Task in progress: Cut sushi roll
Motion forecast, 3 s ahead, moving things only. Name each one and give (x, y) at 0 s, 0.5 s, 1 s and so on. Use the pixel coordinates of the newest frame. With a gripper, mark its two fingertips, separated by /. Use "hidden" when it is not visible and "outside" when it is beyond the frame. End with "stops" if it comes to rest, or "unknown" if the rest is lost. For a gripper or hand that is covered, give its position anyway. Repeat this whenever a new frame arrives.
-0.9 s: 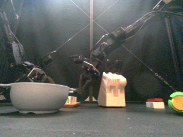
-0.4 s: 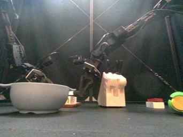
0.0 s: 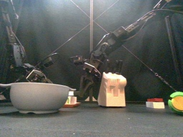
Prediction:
dark toy knife: (75, 93) (75, 94) (75, 94) (76, 95) (76, 99) (75, 101) (74, 101)
left gripper: (57, 98)/(61, 96) (57, 100)/(61, 98) (57, 100)/(61, 98) (56, 100)/(60, 98) (57, 102)/(60, 100) (55, 102)/(60, 101) (53, 101)/(59, 100)
right gripper: (81, 97)/(82, 96) (81, 98)/(82, 97) (81, 98)/(82, 97) (81, 99)/(82, 98) (81, 103)/(82, 102) (80, 105)/(82, 104) (80, 105)/(81, 104)

